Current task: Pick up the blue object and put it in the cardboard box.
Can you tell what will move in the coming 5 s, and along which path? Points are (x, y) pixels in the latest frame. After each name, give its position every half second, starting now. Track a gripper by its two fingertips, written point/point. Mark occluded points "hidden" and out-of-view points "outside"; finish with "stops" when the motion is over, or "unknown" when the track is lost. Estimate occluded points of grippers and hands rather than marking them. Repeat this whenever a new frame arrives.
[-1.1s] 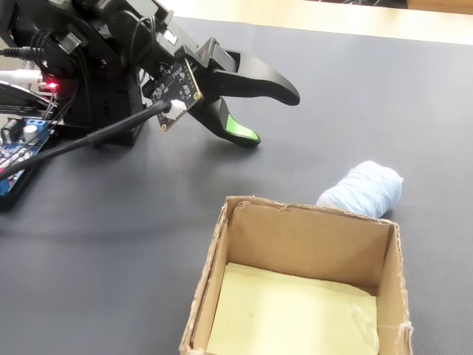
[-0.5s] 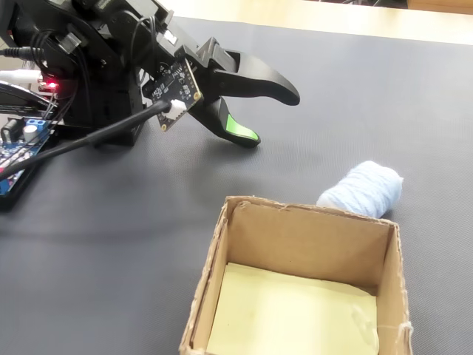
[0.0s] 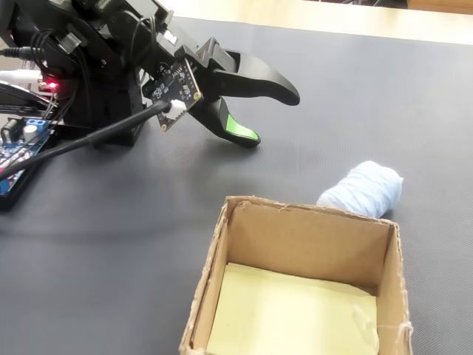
light blue yarn spool: (361, 194) (361, 194) (361, 194) (361, 194) (361, 194) (361, 194) (361, 194) (361, 194) (364, 196) (370, 200) (375, 204)
black robot gripper: (258, 141)/(297, 101) (258, 141)/(297, 101) (258, 141)/(297, 101) (258, 141)/(297, 101) (258, 141)/(297, 101) (258, 141)/(297, 101) (265, 136)/(302, 102) (307, 130)/(350, 108) (335, 145)/(382, 132) (346, 172)/(390, 167) (358, 199)/(398, 202)

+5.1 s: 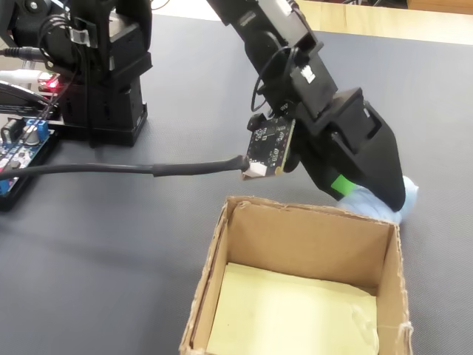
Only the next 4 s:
light blue yarn spool: (376, 205) (376, 128) (326, 235) (318, 319) (324, 317) stops
black robot gripper: (361, 205)/(399, 209) (355, 133)/(401, 117) (314, 180)/(343, 163) (311, 205)/(336, 174) (335, 126)/(363, 66) (310, 121)/(341, 66) (277, 136)/(313, 93) (260, 146)/(298, 108) (256, 148)/(296, 112)

